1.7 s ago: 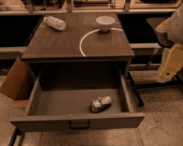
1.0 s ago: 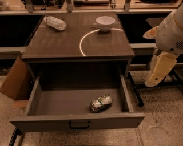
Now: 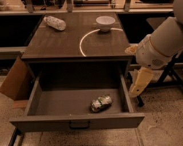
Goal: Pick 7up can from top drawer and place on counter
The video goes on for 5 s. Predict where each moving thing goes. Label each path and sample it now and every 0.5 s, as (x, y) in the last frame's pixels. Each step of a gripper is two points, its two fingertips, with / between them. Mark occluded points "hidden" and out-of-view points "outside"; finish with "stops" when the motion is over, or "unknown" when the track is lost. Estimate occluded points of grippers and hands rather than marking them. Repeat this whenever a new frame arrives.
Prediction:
silver and green 7up can: (102, 103) (102, 103) (102, 103) (102, 103) (102, 103) (102, 103) (102, 103) (101, 102) (100, 100) (102, 97) (110, 88)
robot gripper with yellow fingers: (125, 51)/(132, 95) (114, 63)/(123, 102) (102, 74)/(114, 109) (101, 74)/(113, 108) (98, 75)/(113, 107) (96, 77)/(111, 108) (93, 80)/(109, 110) (91, 85)/(105, 110) (93, 93)/(100, 108) (97, 91)/(103, 105) (105, 83)/(112, 97)

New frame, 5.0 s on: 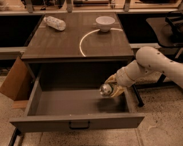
silver and green 7up can: (110, 88) (118, 79) (120, 70) (121, 62) (121, 54) (119, 47) (112, 41) (103, 36) (94, 34) (86, 34) (83, 34)
robot gripper with yellow fingers: (105, 83)/(112, 97) (112, 73)/(118, 87) (115, 64)/(120, 79) (115, 56)/(121, 71) (115, 47)/(121, 62) (114, 40)/(120, 56) (107, 34)/(113, 50) (98, 29)/(103, 44) (88, 28)/(93, 42) (80, 28)/(85, 41) (77, 28)/(81, 41)

